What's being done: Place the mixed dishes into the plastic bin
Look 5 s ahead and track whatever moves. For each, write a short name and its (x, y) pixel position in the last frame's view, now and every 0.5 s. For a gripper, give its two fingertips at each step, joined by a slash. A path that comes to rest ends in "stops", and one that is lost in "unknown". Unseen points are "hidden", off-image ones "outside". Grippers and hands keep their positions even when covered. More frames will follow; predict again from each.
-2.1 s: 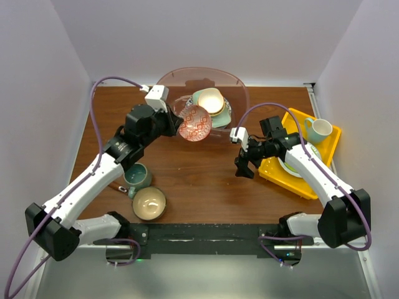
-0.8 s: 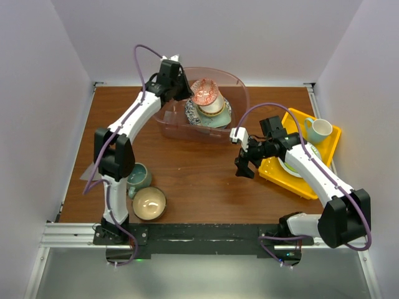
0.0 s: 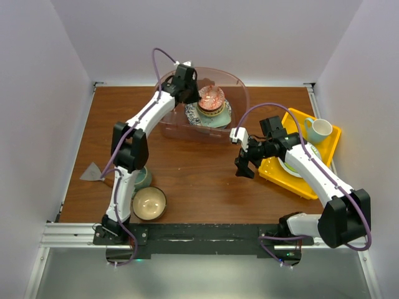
robot's left gripper: (199, 99)/(199, 99) (193, 99)/(205, 98) (185, 85)/(205, 85) (175, 86)/(196, 88) (163, 97)/(184, 101) (153, 123)/(174, 129) (146, 133)/(167, 139) (137, 133)/(159, 137) (127, 133)/(151, 136) stops
robot's right gripper: (236, 174)/(240, 155) (236, 174)/(241, 155) (236, 174)/(241, 155) (236, 174)/(240, 155) (234, 177)/(236, 157) (228, 179)/(226, 157) (214, 190)/(207, 168) (199, 204)/(187, 184) (189, 209)/(175, 190) (185, 211)/(171, 192) (183, 213)/(169, 193)

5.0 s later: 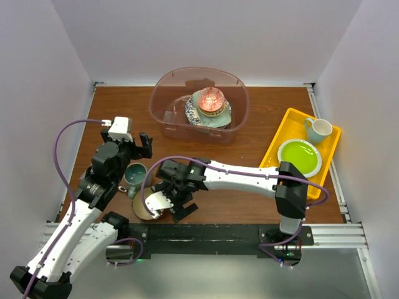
beige bowl with dark rim: (149, 204) (149, 204) (149, 204) (149, 204) (149, 204) (157, 204) (165, 205) (179, 201) (189, 191) (196, 181) (198, 177)
robot's left gripper: (126, 135)/(151, 137) (127, 135)/(151, 137) (125, 135)/(149, 137) (122, 135)/(147, 136) (122, 135)/(147, 136) (122, 135)/(147, 136) (123, 135)/(147, 136) (128, 136)/(151, 138) (140, 140)/(162, 143) (158, 146)/(177, 150) (171, 149)/(186, 154)
robot's right gripper: (183, 213)/(169, 193) (179, 213)/(165, 193) (172, 212)/(158, 193) (170, 219)/(156, 204) (164, 217)/(160, 212) (165, 215)/(163, 214) (179, 217)/(178, 216) (194, 216)/(192, 214) (201, 203)/(199, 201) (206, 195)/(205, 193) (208, 192)/(207, 190)

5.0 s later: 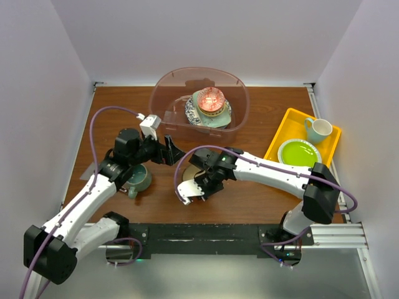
beige bowl with dark rim: (198, 178) (200, 174) (202, 170) (200, 169) (192, 165) (184, 159) (176, 153) (175, 140) (175, 128) (173, 117) (172, 112)
robot's left gripper: (169, 149)/(185, 153) (179, 161)/(193, 164) (190, 174)/(192, 175) (187, 172)/(188, 172) (176, 164)/(178, 164) (169, 160)/(170, 160) (166, 149)/(168, 149) (164, 135)/(166, 136) (162, 122)/(164, 122) (161, 113)/(163, 113) (160, 109)/(162, 109)
robot's right gripper: (208, 192)/(206, 190) (209, 190)/(207, 188) (206, 190)/(205, 188) (204, 189)/(201, 186) (203, 190)/(194, 172) (216, 182)/(209, 159) (224, 178)/(220, 155) stops

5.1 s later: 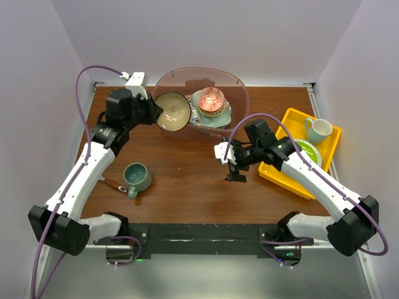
beige bowl with dark rim: (172, 111) (171, 110) (171, 106) (175, 97) (176, 95) (177, 102) (176, 106) (175, 108) (174, 111) stops
robot's left gripper: (160, 109)/(162, 109) (159, 108)/(160, 108) (158, 106)/(160, 106) (160, 101)/(162, 101) (163, 94)/(164, 94) (163, 101)/(164, 102) (162, 105)/(163, 106) (160, 105)/(164, 106) (160, 105)/(168, 107) (155, 96)/(170, 98) (143, 93)/(165, 94)

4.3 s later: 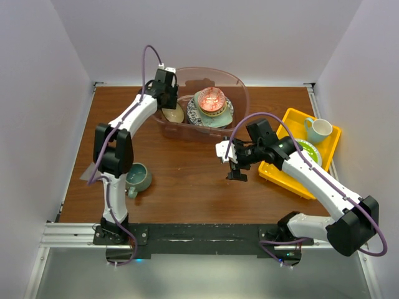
robot's left gripper: (159, 103)/(171, 105) (148, 87)/(168, 89) (132, 105)/(156, 106) (127, 124)/(150, 123) (131, 139)/(152, 137) (134, 143)/(155, 139) (137, 146)/(157, 142) (138, 151)/(158, 147) (141, 159)/(161, 156) (142, 161)/(163, 159) (143, 164)/(164, 163)

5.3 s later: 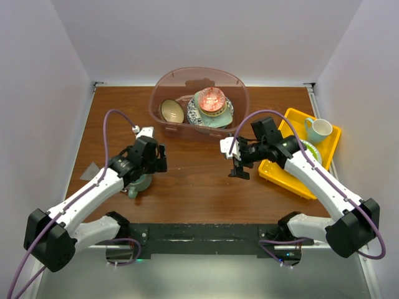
dark teal mug: (137, 178) (137, 178) (137, 178) (137, 178) (138, 178) (140, 178) (141, 176) (147, 162) (152, 136) (167, 108) (176, 98)
robot's left gripper: (143, 165)/(164, 165) (143, 167)/(164, 167) (144, 168)/(164, 168) (145, 168)/(164, 169) (145, 170)/(164, 171) (147, 172)/(159, 173) (155, 173)/(155, 173) (161, 162)/(161, 162) (168, 139)/(168, 139) (175, 105)/(175, 105) (189, 94)/(189, 94)

